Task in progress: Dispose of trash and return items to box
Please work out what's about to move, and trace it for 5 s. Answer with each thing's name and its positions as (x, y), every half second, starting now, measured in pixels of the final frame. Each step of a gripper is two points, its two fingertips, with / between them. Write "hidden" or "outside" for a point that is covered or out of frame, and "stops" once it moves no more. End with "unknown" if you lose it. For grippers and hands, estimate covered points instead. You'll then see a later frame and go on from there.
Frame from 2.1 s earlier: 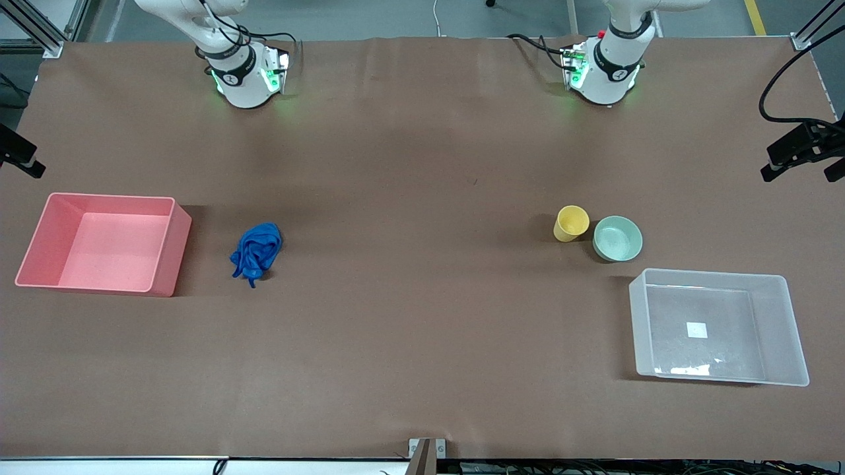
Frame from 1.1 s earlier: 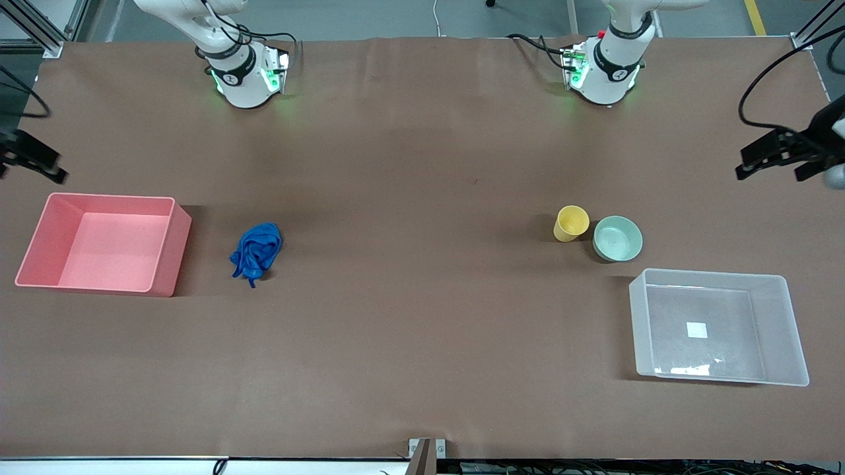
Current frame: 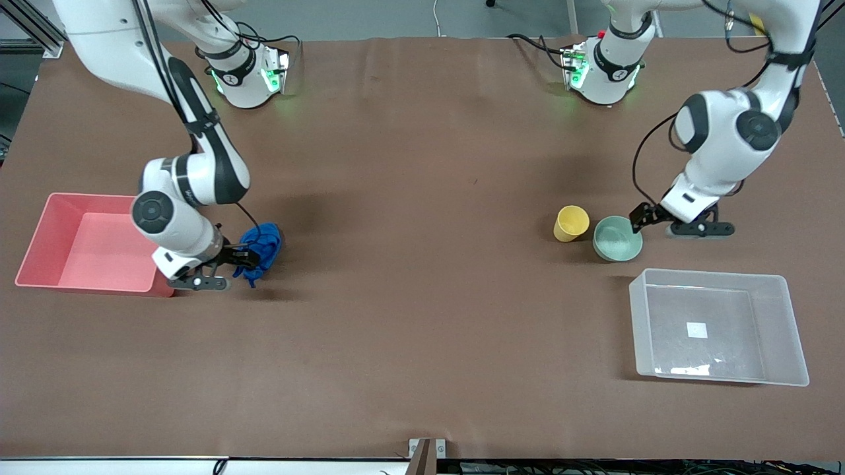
blue cloth: (257, 252) (257, 252) (257, 252) (220, 246) (135, 234) (93, 235) (113, 240) (133, 244) stops
green bowl: (617, 239) (616, 239) (615, 239) (632, 243) (680, 261) (715, 294) (702, 308) (690, 322) (686, 326) stops
robot's left gripper: (635, 232)/(670, 232) (619, 239)/(649, 240) (631, 244)/(637, 244) (648, 242)/(649, 242) (706, 260)/(707, 260) (749, 303)/(751, 304) (721, 313)/(722, 313) (711, 325)/(713, 325) (715, 334)/(741, 336) (685, 300)/(728, 305) (622, 238)/(659, 247)
robot's right gripper: (218, 264)/(253, 266) (233, 261)/(266, 261) (243, 257)/(261, 257) (232, 252)/(238, 253) (104, 242)/(110, 242) (99, 241)/(104, 241) (121, 242)/(128, 241) (84, 254)/(117, 252) (63, 249)/(106, 252) (18, 191)/(68, 198) outside/(40, 174)

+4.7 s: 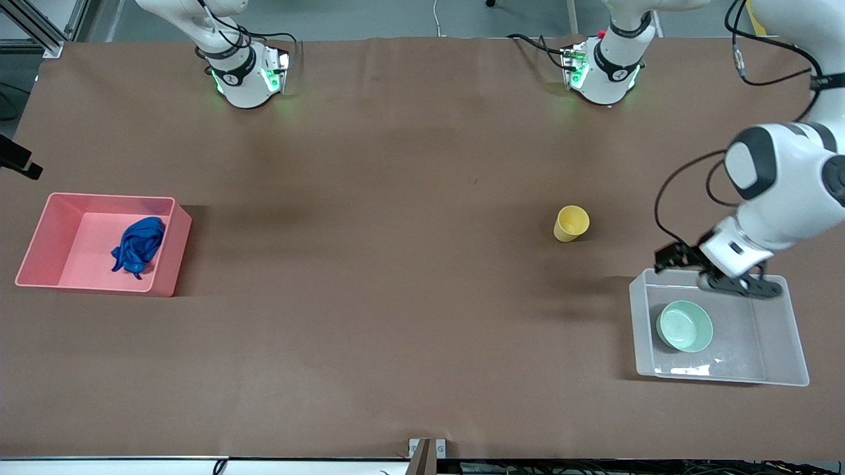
yellow cup: (570, 223) (570, 223) (570, 223) (573, 219) (602, 226) (665, 263) (701, 292) (703, 307) (701, 314) (701, 318) (701, 321)
robot's left gripper: (657, 270)/(698, 277) (600, 221)/(634, 231) (584, 217)/(608, 225) (585, 222)/(588, 223) (606, 226)/(607, 226) (688, 267)/(690, 267) (726, 298)/(727, 298) (721, 312)/(722, 312) (710, 322)/(726, 326) (725, 322)/(774, 331) (738, 246)/(792, 252)

